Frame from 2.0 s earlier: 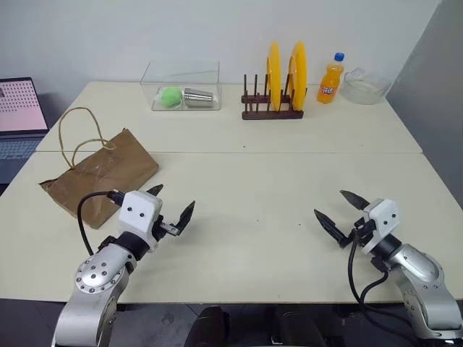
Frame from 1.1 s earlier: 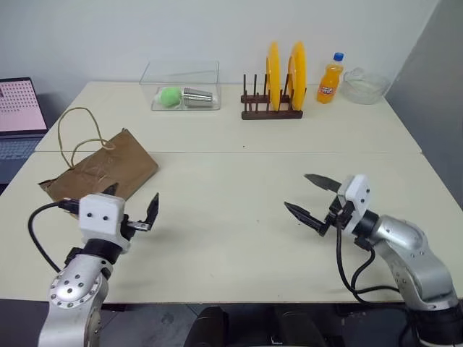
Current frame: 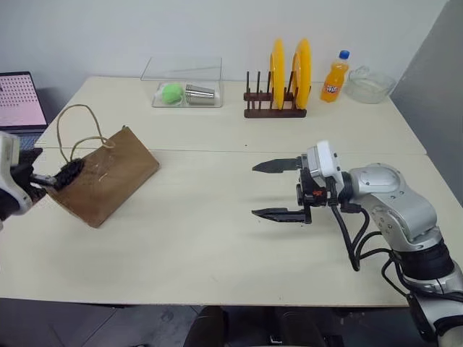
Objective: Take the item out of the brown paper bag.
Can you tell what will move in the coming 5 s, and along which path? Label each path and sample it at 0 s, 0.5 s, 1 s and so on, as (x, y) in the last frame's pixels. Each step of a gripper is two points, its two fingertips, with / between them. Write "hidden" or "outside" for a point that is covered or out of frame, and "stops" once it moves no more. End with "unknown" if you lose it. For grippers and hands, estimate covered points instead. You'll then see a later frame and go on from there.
brown paper bag: (99, 175) (97, 176) (95, 176) (103, 160) (181, 140) (226, 145) (243, 141) (237, 145) (235, 146) (233, 146) (231, 147)
left gripper: (41, 149)/(84, 160) (55, 127)/(91, 139) (73, 121)/(84, 127) (90, 82)/(93, 87) (176, 65)/(180, 70) (242, 69)/(245, 74) (256, 71)/(258, 75) (262, 91)/(265, 95) (217, 116)/(221, 121) (173, 141)/(176, 147) (163, 157)/(166, 161)
right gripper: (252, 169)/(251, 212) (253, 168)/(253, 211) (254, 167)/(253, 211) (263, 166)/(260, 209) (297, 173)/(288, 211) (315, 187)/(302, 218) (317, 192)/(302, 224) (316, 179)/(300, 210) (303, 166)/(289, 192) (290, 154)/(279, 175) (266, 125)/(261, 136)

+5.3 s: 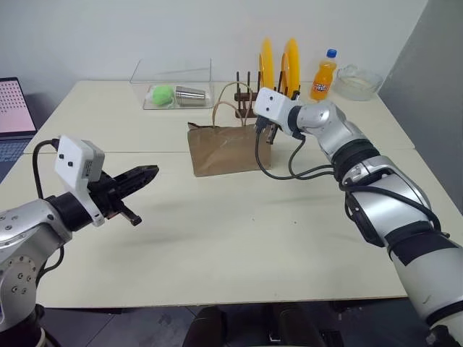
brown paper bag: (230, 147) (228, 158) (230, 167) (236, 176) (242, 185) (242, 185) (242, 185) (241, 182) (239, 178) stops
left gripper: (157, 166)/(159, 169) (161, 175)/(163, 179) (179, 186)/(178, 196) (207, 201)/(202, 221) (236, 215)/(226, 246) (250, 217)/(236, 243) (254, 225)/(245, 239) (254, 212)/(252, 217) (255, 197)/(254, 201) (252, 183)/(251, 187) (246, 158)/(246, 162)
right gripper: (252, 107)/(250, 113) (249, 134)/(248, 138) (256, 164)/(255, 167) (269, 197)/(268, 200) (282, 231)/(281, 233) (285, 233)/(282, 253) (287, 232)/(283, 253) (280, 233)/(278, 254) (258, 232)/(259, 252) (243, 231)/(245, 246) (244, 237)/(245, 245)

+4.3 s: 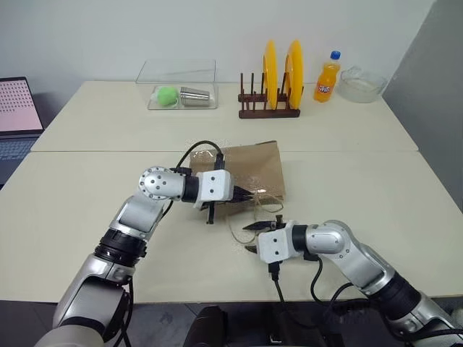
left gripper: (254, 194)/(253, 197) (248, 168)/(248, 172) (242, 142)/(243, 147) (241, 125)/(243, 129) (240, 102)/(242, 106) (245, 117)/(247, 121) stops
right gripper: (242, 228)/(245, 247) (243, 235)/(245, 246) (244, 241)/(245, 245) (246, 241)/(246, 243) (249, 240)/(249, 246) (257, 228)/(257, 246) (245, 176)/(241, 192) (231, 171)/(230, 191) (223, 171)/(223, 192) (221, 170)/(222, 191) (227, 168)/(229, 194)

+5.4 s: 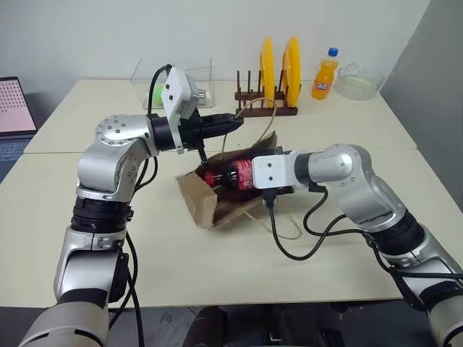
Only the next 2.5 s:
brown paper bag: (229, 183) (232, 178) (231, 176) (229, 176) (230, 168) (226, 164)
cola bottle with red label: (245, 175) (260, 172) (357, 187) (354, 192) (349, 225) (341, 244)
left gripper: (242, 118)/(244, 121) (242, 119)/(243, 123) (237, 125)/(238, 129) (238, 125)/(239, 129) (226, 116)/(230, 124) (187, 87)/(203, 109)
right gripper: (244, 162)/(246, 190) (264, 152)/(262, 191) (358, 177)/(347, 197) (367, 182)/(350, 211) (312, 173)/(297, 208) (310, 166)/(294, 199)

